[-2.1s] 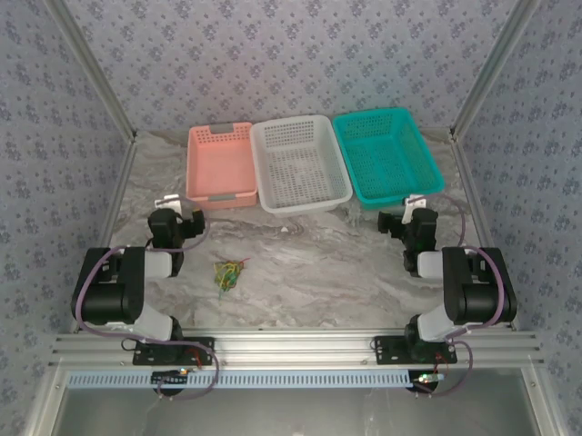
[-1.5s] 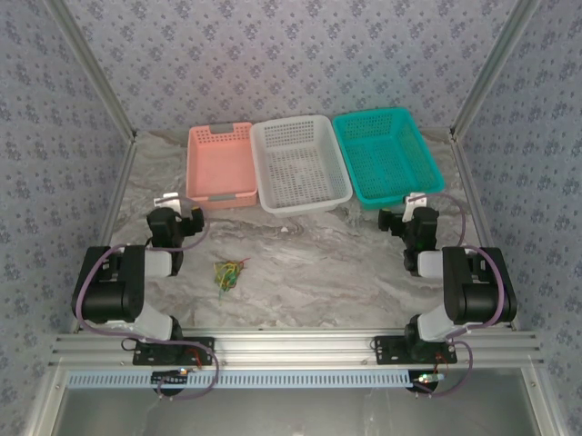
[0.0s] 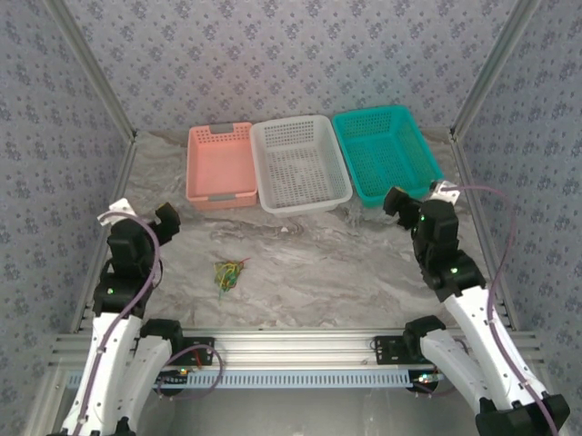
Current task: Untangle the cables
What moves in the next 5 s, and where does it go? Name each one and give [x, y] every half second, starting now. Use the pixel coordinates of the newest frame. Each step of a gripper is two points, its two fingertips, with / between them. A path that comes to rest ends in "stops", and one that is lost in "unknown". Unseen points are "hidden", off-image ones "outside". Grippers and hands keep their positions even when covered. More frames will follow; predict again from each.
tangled multicolored cable bundle: [228, 273] [228, 273] [228, 274] [246, 254] [264, 236] [279, 232] [293, 227] [306, 231] [308, 237] [307, 239] [316, 235]
yellow and green cable: [228, 273] [228, 273] hidden hidden [264, 236] [279, 232] [293, 227] [305, 231] [306, 236] [305, 238] [314, 235]
thin yellow cable: [228, 273] [228, 273] hidden hidden [265, 237] [280, 233] [294, 228] [307, 231] [308, 237] [307, 239] [316, 236]
robot's left gripper: [131, 226]/[164, 207] [202, 264]/[232, 259] [212, 277]/[234, 277] [232, 272]/[232, 272] [270, 240]/[270, 240] [290, 230]/[290, 230] [294, 234]/[294, 234] [269, 234]/[272, 233] [289, 229]/[298, 225] [298, 234]/[298, 234] [287, 236]/[287, 236]
robot's right gripper: [397, 191]/[430, 204] [308, 241]/[333, 238] [299, 264]/[318, 259] [295, 268]/[310, 266] [289, 229]/[301, 235] [294, 224]/[303, 233] [303, 228]/[303, 228] [321, 232]/[321, 232] [314, 235]/[314, 235] [315, 238]/[315, 238] [325, 231]/[325, 231]

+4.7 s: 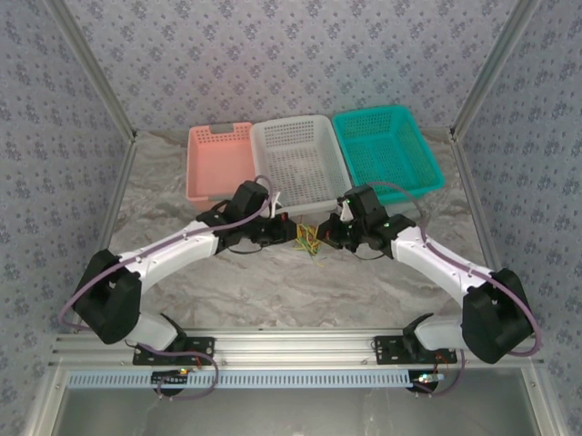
tangled multicolored cable bundle: [308, 239] [322, 233] [314, 239] [311, 242] [313, 240] [315, 239] [318, 236] [333, 232] [352, 235] [348, 248] [344, 257]
yellow and green cable: [306, 238] [319, 233] [312, 239] [309, 242] [310, 241] [311, 240] [313, 238] [300, 239] [276, 242] [269, 242] [265, 243]
thin yellow cable: [308, 239] [321, 233] [313, 239] [310, 242] [311, 241] [312, 241] [314, 240] [304, 243] [287, 239] [283, 243] [280, 248]
robot's left gripper: [298, 234]/[298, 234] [277, 242]/[277, 242] [290, 243]/[302, 239] [306, 233]/[307, 233] [303, 236]/[308, 234] [306, 237]/[306, 237] [300, 239]/[300, 239] [273, 241]/[273, 241] [237, 248]/[237, 248] [240, 245]/[240, 245] [244, 246]/[244, 246]
robot's right gripper: [317, 236]/[317, 237] [332, 231]/[332, 232] [322, 236]/[322, 236] [318, 239]/[318, 239] [320, 235]/[320, 236] [323, 237]/[324, 237] [332, 230]/[332, 231] [354, 225]/[354, 225] [374, 227]/[375, 228] [373, 240]/[374, 240] [369, 247]/[370, 248]

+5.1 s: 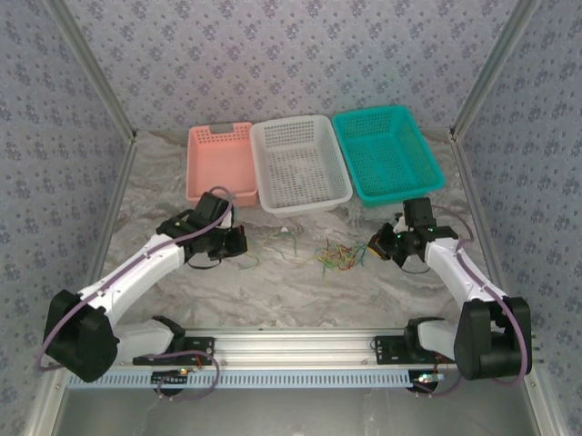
yellow and green cable: [266, 243] [270, 243] [277, 243] [277, 243] [278, 243] [279, 243] [280, 243] [279, 226] [295, 196] [301, 194] [305, 190]
robot's left gripper: [244, 247]/[244, 247] [252, 242]/[252, 242] [265, 241]/[265, 241] [265, 241]/[265, 241] [266, 241]/[266, 241] [267, 241]/[267, 241] [268, 240]/[268, 240] [259, 242]/[274, 242] [255, 233]/[271, 230] [288, 210]/[297, 205] [289, 206]/[291, 189]
robot's right gripper: [369, 247]/[369, 248] [352, 231]/[362, 238] [286, 207]/[295, 221] [296, 204]/[304, 221] [288, 214]/[291, 222] [289, 214]/[292, 221] [284, 216]/[288, 225] [294, 208]/[294, 209] [309, 178]/[309, 179] [317, 176]/[317, 176] [324, 175]/[325, 175]

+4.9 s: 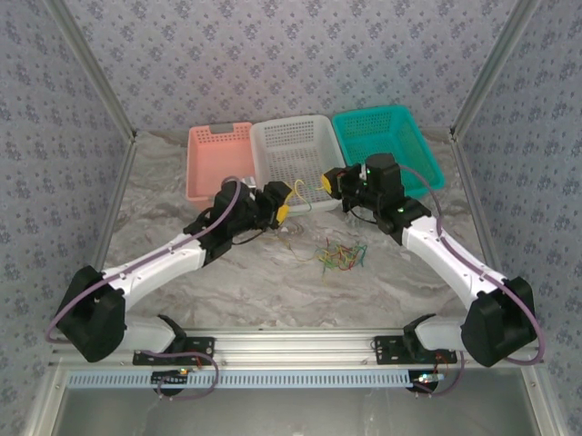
yellow and green cable: [306, 191] [305, 188] [299, 191] [296, 200] [300, 189] [306, 181] [309, 182] [274, 178] [234, 173] [252, 168] [295, 166]
robot's left gripper: [288, 207]/[293, 191] [292, 205]/[292, 195] [275, 189]/[275, 189] [252, 188]/[252, 188] [234, 202]/[236, 184] [290, 159]/[305, 156] [311, 196]/[317, 198] [294, 189]/[295, 189] [242, 165]/[243, 165] [260, 158]/[261, 158] [297, 159]/[308, 152]
robot's right gripper: [323, 176]/[323, 177] [325, 171]/[325, 172] [334, 181]/[335, 182] [345, 202]/[345, 203] [343, 173]/[344, 173] [327, 166]/[328, 166] [320, 167]/[320, 167] [319, 159]/[331, 168] [346, 157]/[359, 169] [343, 167]/[357, 178] [348, 172]/[362, 183]

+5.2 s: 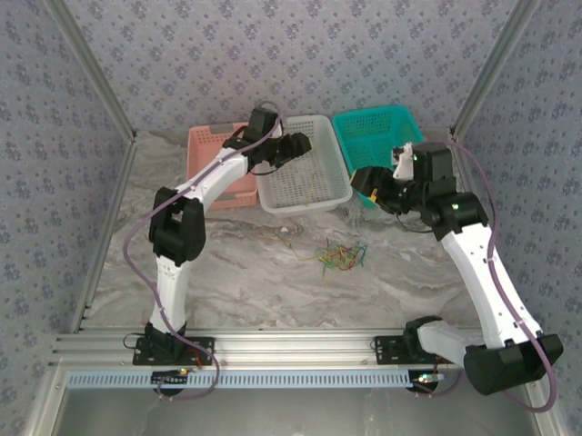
tangled multicolored cable bundle: [342, 256] [342, 256] [342, 256] [341, 255] [340, 255] [357, 253] [372, 253] stops
thin yellow cable: [286, 243] [286, 243] [286, 243] [285, 242] [284, 241] [263, 235] [236, 219] [246, 193] [277, 179] [285, 178] [284, 191]
robot's left gripper: [294, 156]/[309, 148] [267, 163]/[279, 156] [263, 253]/[278, 243] [283, 260]/[296, 243] [285, 246]/[285, 246] [238, 228]/[238, 228] [215, 201]/[215, 201] [230, 167]/[230, 167] [263, 152]/[263, 152] [272, 154]/[272, 154] [265, 142]/[268, 140]
robot's right gripper: [352, 181]/[365, 192] [358, 219]/[371, 228] [341, 257]/[357, 264] [339, 253]/[355, 265] [348, 254]/[358, 269] [366, 249]/[366, 249] [385, 252]/[385, 253] [374, 220]/[386, 233] [315, 200]/[332, 201] [292, 206]/[302, 204] [296, 214]/[296, 214]

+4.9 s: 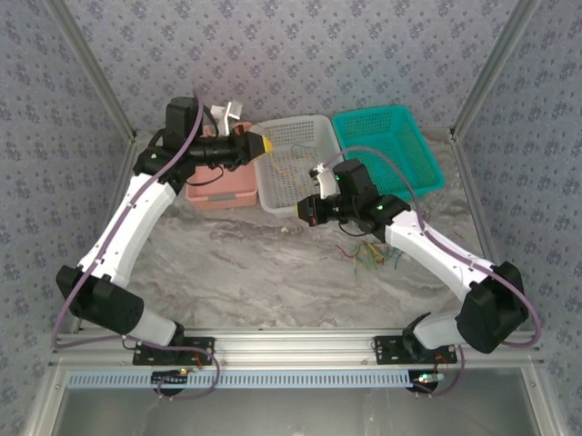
thin yellow cable: [286, 180] [277, 234] [268, 236] [277, 240] [284, 243] [284, 243] [281, 242] [268, 223] [273, 189] [294, 151] [307, 156]
robot's left gripper: [270, 147]/[270, 147] [249, 155]/[257, 148] [201, 197]/[214, 186] [217, 255]/[232, 245] [218, 270]/[230, 245] [240, 268]/[241, 245] [222, 252]/[222, 252] [168, 160]/[168, 160] [206, 109]/[206, 109] [271, 77]/[271, 77] [291, 102]/[293, 99]
robot's right gripper: [296, 210]/[296, 210] [301, 223]/[301, 223] [282, 222]/[282, 222] [303, 242]/[304, 242] [309, 249]/[309, 249] [309, 249]/[309, 250] [311, 252]/[311, 252] [320, 263]/[321, 263] [314, 250]/[315, 250] [306, 178]/[307, 178] [305, 173]/[305, 173]

